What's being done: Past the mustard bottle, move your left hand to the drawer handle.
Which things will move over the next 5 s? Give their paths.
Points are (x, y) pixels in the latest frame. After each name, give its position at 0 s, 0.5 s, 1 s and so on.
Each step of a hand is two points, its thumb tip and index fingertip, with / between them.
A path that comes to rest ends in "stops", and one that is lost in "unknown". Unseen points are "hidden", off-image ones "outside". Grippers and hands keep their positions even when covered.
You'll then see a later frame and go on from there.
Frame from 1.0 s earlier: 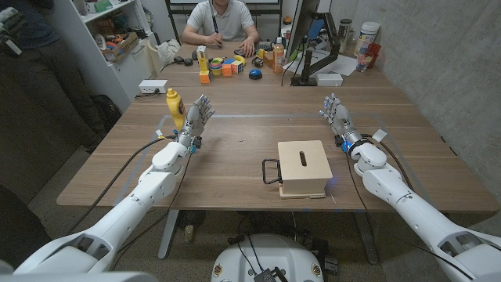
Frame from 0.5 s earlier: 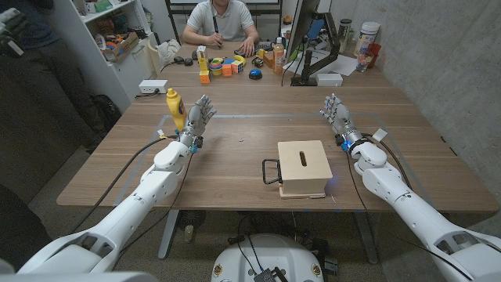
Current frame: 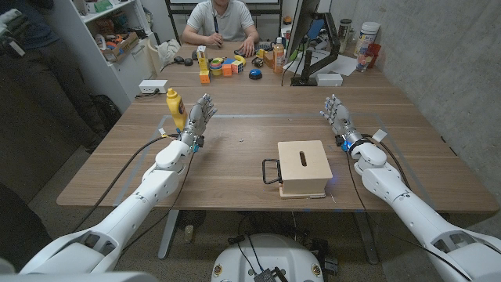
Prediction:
left robot hand: (217, 110)/(211, 98) (221, 100)/(218, 86) (233, 85)/(233, 69) (256, 72)/(259, 60) (276, 80)/(283, 63) (296, 99)/(305, 78) (308, 121)/(320, 100) (311, 139)/(322, 118) (310, 153)/(321, 131) (310, 159)/(321, 138) (310, 162)/(321, 142)
right robot hand: (321, 112)/(326, 99) (319, 114)/(325, 100) (316, 114)/(323, 101) (313, 114)/(319, 101) stops

